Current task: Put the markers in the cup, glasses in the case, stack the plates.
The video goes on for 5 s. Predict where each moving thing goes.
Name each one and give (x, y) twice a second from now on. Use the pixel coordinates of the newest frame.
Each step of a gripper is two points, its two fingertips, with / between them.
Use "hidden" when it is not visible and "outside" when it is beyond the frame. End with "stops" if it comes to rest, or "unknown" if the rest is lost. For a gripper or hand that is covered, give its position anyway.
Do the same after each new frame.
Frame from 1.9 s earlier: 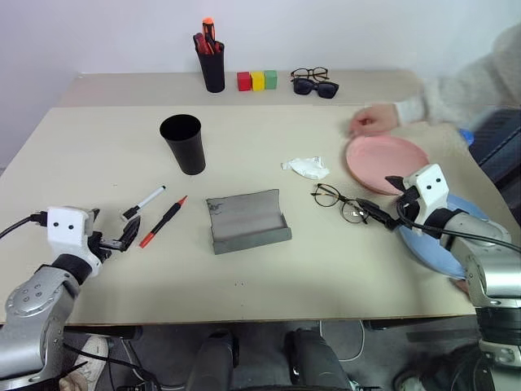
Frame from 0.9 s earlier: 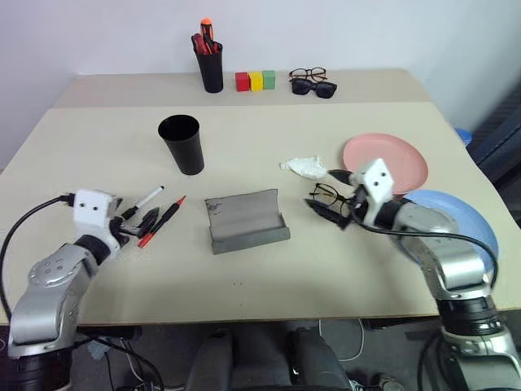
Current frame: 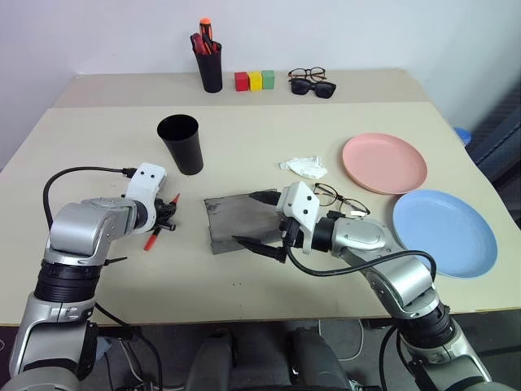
red and black marker: (162, 222) (182, 138) (170, 98) (173, 113) (176, 129) (178, 138) stops
white marker with black cap: hidden (147, 200) hidden hidden hidden (138, 200) (143, 61) (177, 144) (178, 145) stops
left gripper: (174, 209)/(168, 206) (186, 123)/(181, 119) (168, 85)/(162, 82) (162, 129)/(154, 125) (157, 173)/(146, 168) (146, 191)/(139, 188) (145, 54)/(138, 51) (174, 100)/(153, 101) (205, 169)/(191, 162) (235, 238)/(229, 222) (244, 242)/(239, 232)
right gripper: (231, 236)/(248, 195) (221, 210)/(242, 172) (213, 174)/(241, 144) (207, 182)/(235, 150) (202, 191)/(228, 156) (199, 197)/(225, 160) (194, 195)/(219, 157) (195, 192)/(221, 156) (243, 196)/(267, 160) (291, 199)/(312, 165) (314, 205)/(334, 174)

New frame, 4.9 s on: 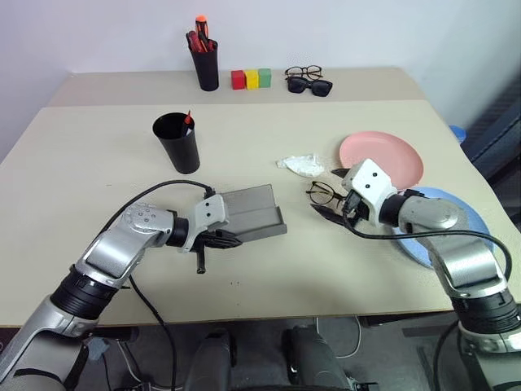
round thin-framed glasses: (336, 200) (336, 200) (338, 197) (339, 195) (261, 194) (252, 215) (253, 222) (251, 224) hidden hidden hidden
gray glasses case: (243, 218) (247, 219) (247, 219) (247, 219) (249, 219) (250, 219) (254, 218) (252, 223) (259, 244) (260, 248) (262, 248)
pink plate: (381, 161) (381, 161) (381, 161) (381, 161) (382, 162) (383, 162) (387, 163) (384, 162) (387, 163) (386, 161) (432, 180)
left gripper: (243, 243)/(237, 236) (250, 237)/(246, 215) (244, 238)/(237, 216) (239, 239)/(231, 217) (188, 237)/(174, 219) (185, 240)/(170, 223) (207, 183)/(199, 178) (232, 194)/(225, 190) (243, 234)/(240, 230) (246, 223)/(243, 220) (257, 213)/(254, 210)
right gripper: (310, 204)/(331, 171) (327, 205)/(348, 186) (334, 200)/(347, 188) (340, 196)/(346, 191) (263, 190)/(266, 185) (255, 210)/(257, 204) (257, 215)/(261, 187) (284, 218)/(292, 185) (319, 196)/(336, 175) (347, 185)/(356, 174) (397, 211)/(401, 199)

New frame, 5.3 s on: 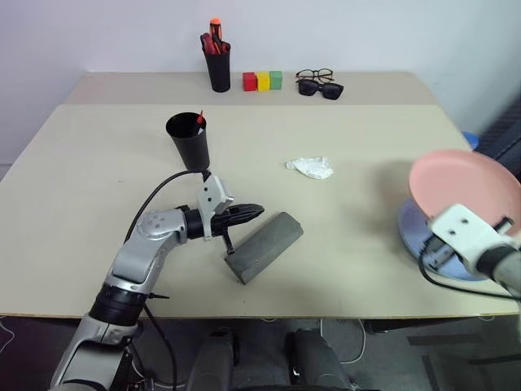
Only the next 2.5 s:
red and black marker: (195, 138) (184, 140) stops
white marker with black cap: (194, 146) (184, 149) stops
pink plate: (467, 195) (459, 226) (456, 232) (453, 232) stops
crumpled white tissue: (311, 168) (302, 167) (301, 167) (347, 171) (399, 198) (425, 231)
left gripper: (265, 209)/(261, 206) (248, 207)/(244, 204) (227, 206)/(224, 204) (237, 204)/(233, 201) (222, 198)/(218, 195) (192, 191)/(188, 189)
right gripper: (431, 231)/(434, 218) (337, 193)/(355, 172) (299, 173)/(312, 162) (348, 175)/(355, 169) (376, 177)/(390, 166) (371, 175)/(394, 158)

